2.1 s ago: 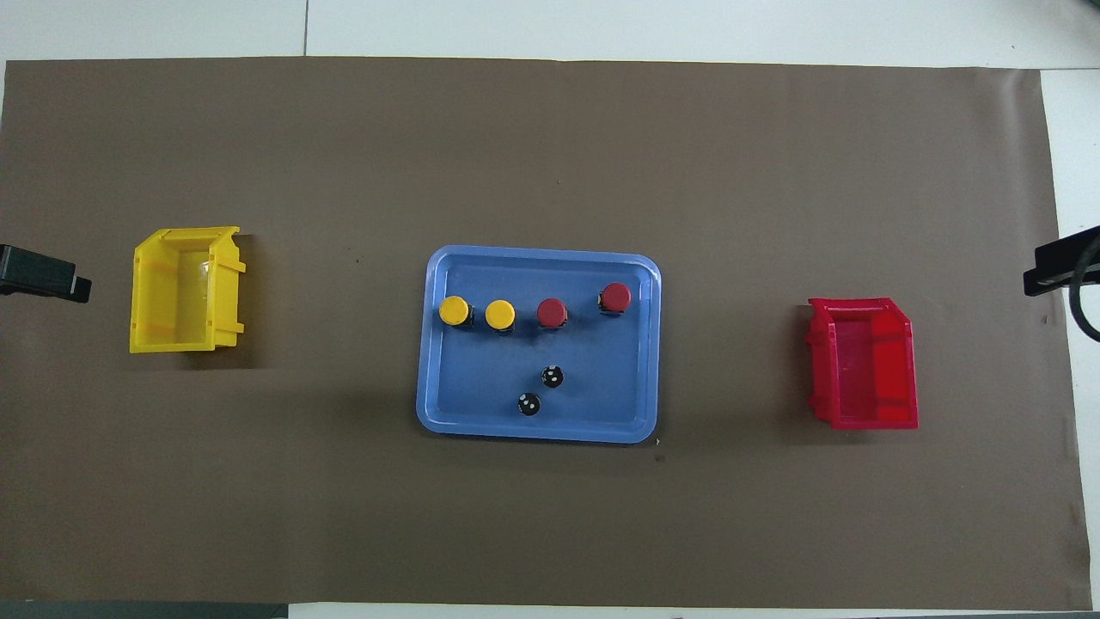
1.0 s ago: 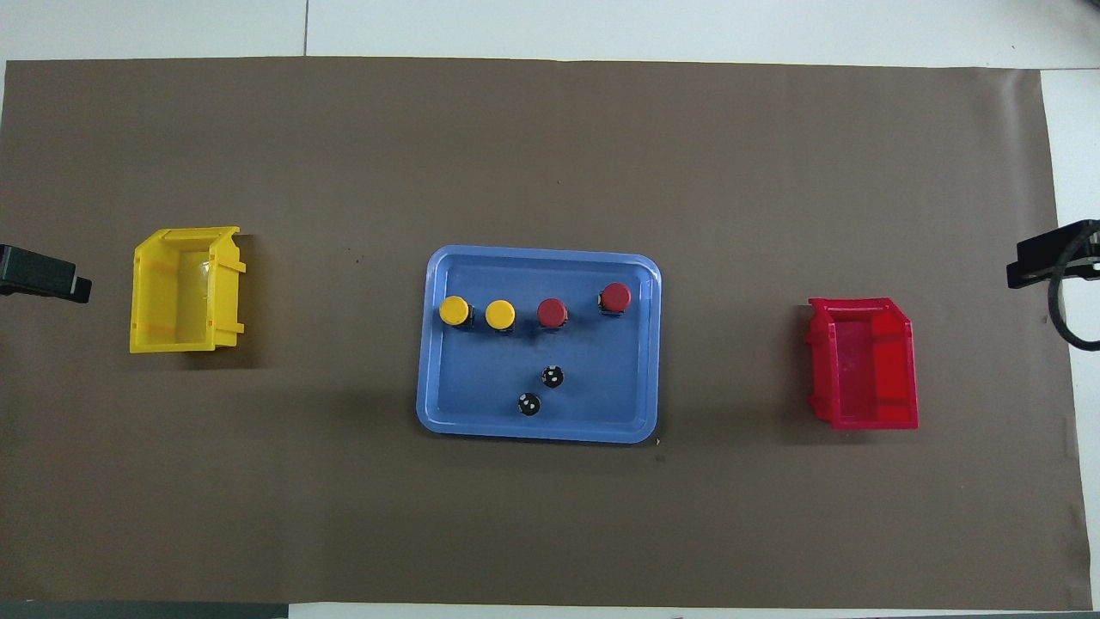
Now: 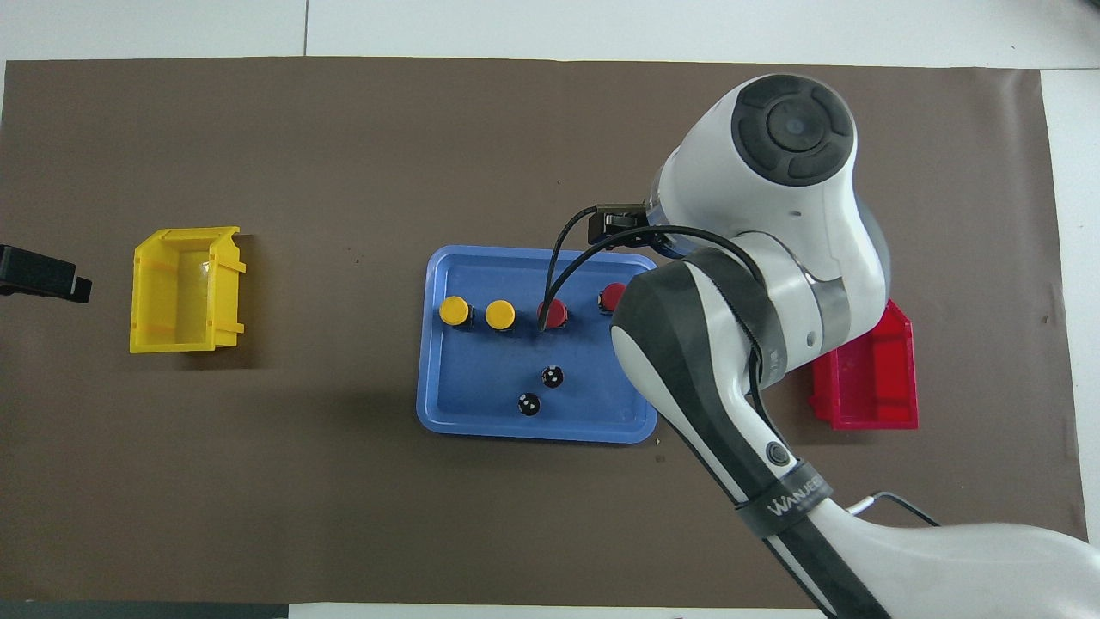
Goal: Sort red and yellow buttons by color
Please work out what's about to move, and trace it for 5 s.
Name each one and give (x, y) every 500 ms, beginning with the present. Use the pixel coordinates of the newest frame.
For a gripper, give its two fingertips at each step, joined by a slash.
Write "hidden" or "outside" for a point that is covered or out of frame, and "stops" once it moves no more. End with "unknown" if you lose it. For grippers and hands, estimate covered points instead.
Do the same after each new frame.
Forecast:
red button: (614, 299) (614, 299) (614, 299) (614, 299) hidden (861, 335) (862, 348) (864, 371) (866, 380) (867, 387) (868, 390)
robot's left gripper: (78, 289)/outside (78, 289)/outside (79, 289)/outside (81, 289)/outside (77, 286)/outside (76, 277)/outside (342, 281)/(263, 288) (475, 300)/(412, 302) (471, 304)/(420, 306) (468, 312)/(434, 313) (466, 315)/(439, 317)
robot's right gripper: (682, 246)/(609, 243) (662, 277)/(598, 277) (640, 288)/(587, 288) (636, 290)/(593, 290) (635, 293)/(607, 294) (824, 296)/(792, 299) (890, 352)/(861, 356) (884, 363)/(856, 366) (876, 371)/(849, 375) (876, 382)/(849, 385) (885, 380)/(849, 384)

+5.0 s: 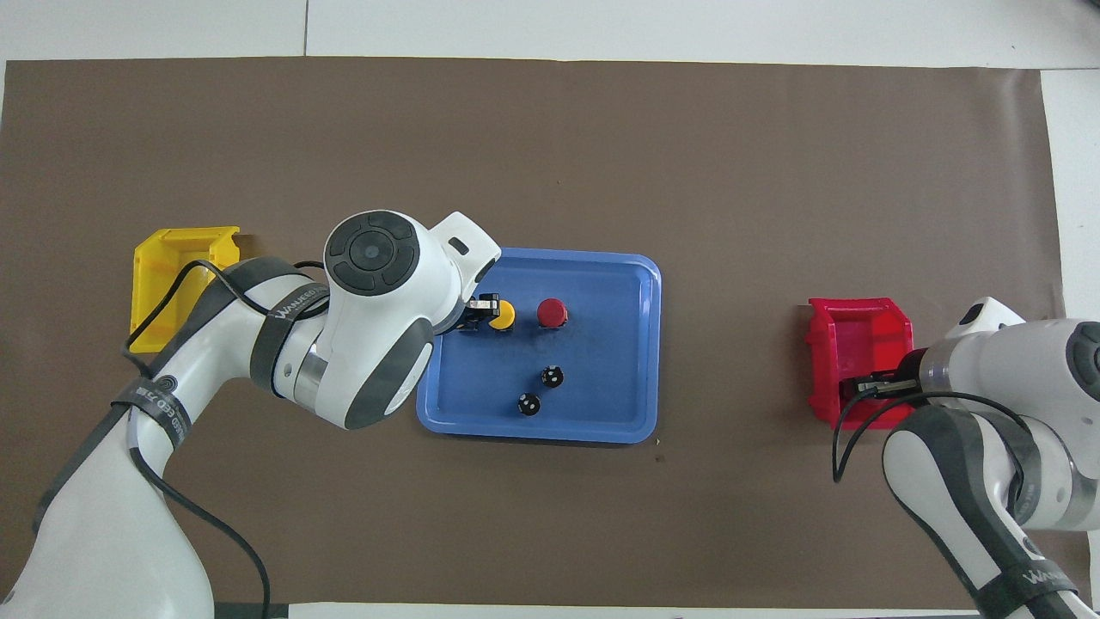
yellow button: hidden (296, 280) (153, 272) (163, 291) (173, 304) (178, 306) (179, 306) (179, 306) (179, 306) (179, 306) hidden
robot's left gripper: (467, 315)/(439, 317) (338, 279)/(305, 283) (149, 263)/(115, 270) (162, 290)/(130, 296) (179, 295)/(149, 301) (188, 305)/(159, 309) (188, 299)/(127, 305) (134, 279)/(49, 284) (116, 270)/(23, 274) (168, 252)/(83, 268) (460, 282)/(394, 299)
robot's right gripper: (884, 380)/(849, 384) (915, 348)/(877, 352) (792, 277)/(744, 280) (604, 274)/(552, 274) (594, 287)/(544, 287) (582, 301)/(530, 301) (580, 311)/(531, 311) (567, 316)/(530, 316) (613, 283)/(587, 283) (892, 319)/(864, 323) (884, 330)/(859, 333)

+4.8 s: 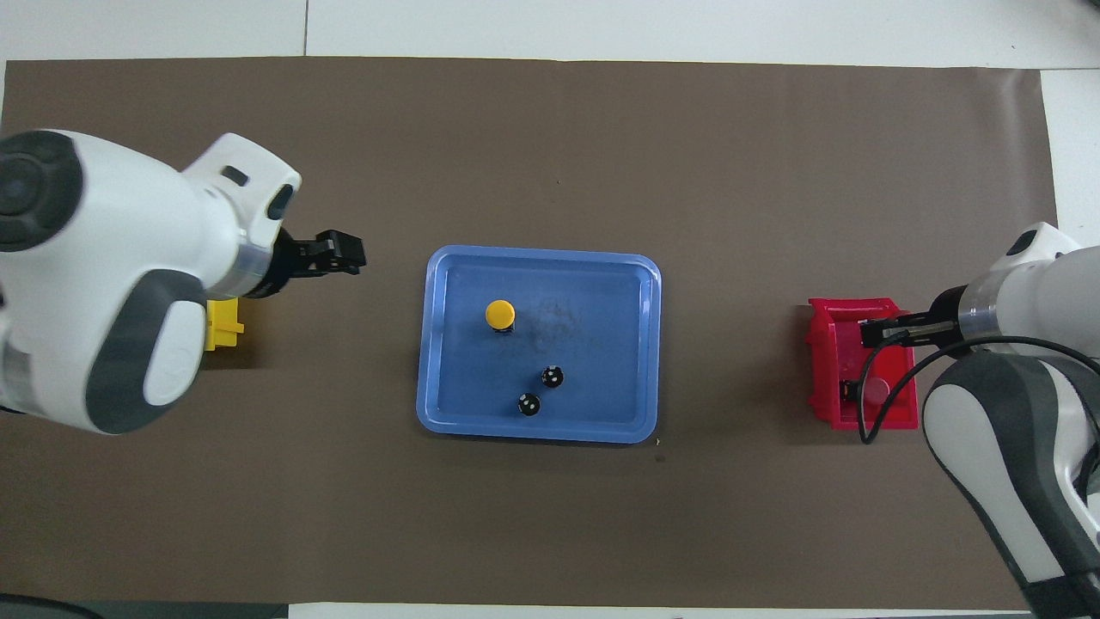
yellow button: (500, 316) (500, 316) hidden hidden hidden (256, 227) (195, 240) (172, 257) stops
robot's left gripper: (351, 262)/(277, 280) (503, 302)/(440, 317) (523, 311)/(462, 324) (521, 313)/(473, 324) (520, 308)/(494, 316) (326, 232)/(295, 239) (159, 228)/(127, 232) (177, 256)/(147, 259) (187, 259)/(158, 262) (179, 256)/(150, 259) (188, 260)/(160, 263)
robot's right gripper: (901, 330)/(875, 333) (888, 328)/(864, 330) (879, 331)/(856, 333) (865, 334)/(843, 336) (878, 331)/(834, 335) (898, 326)/(848, 331) (987, 299)/(909, 306) outside/(1035, 298) outside/(1059, 297) outside/(1055, 297) outside/(1063, 294)

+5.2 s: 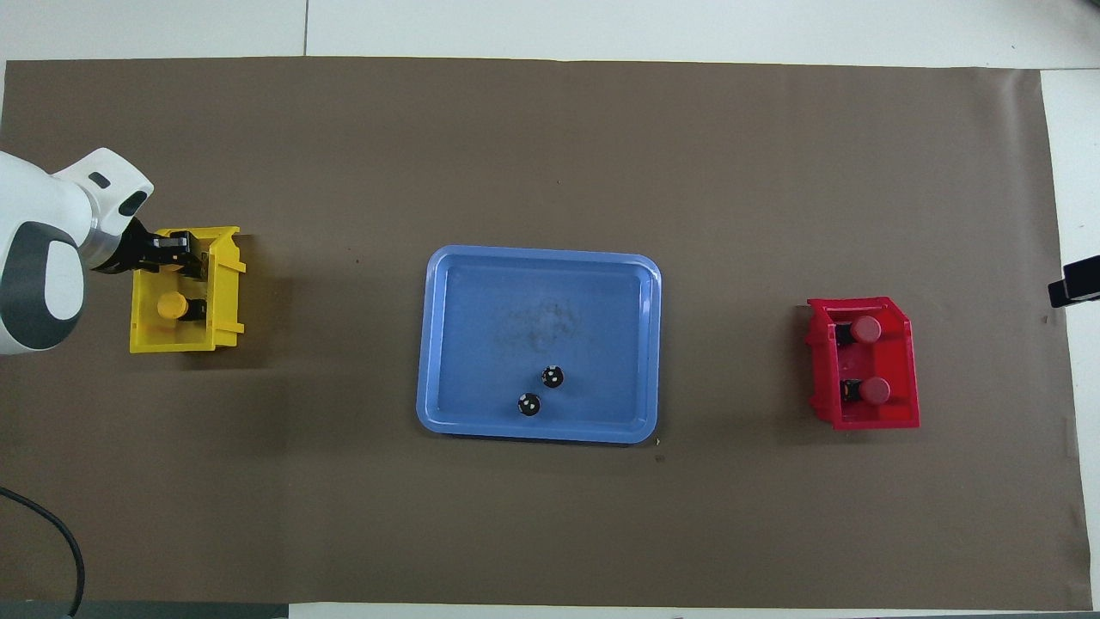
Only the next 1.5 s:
robot's left gripper: (192, 259)/(155, 263) (194, 246)/(127, 253) (153, 232)/(75, 240) (98, 280)/(4, 285)

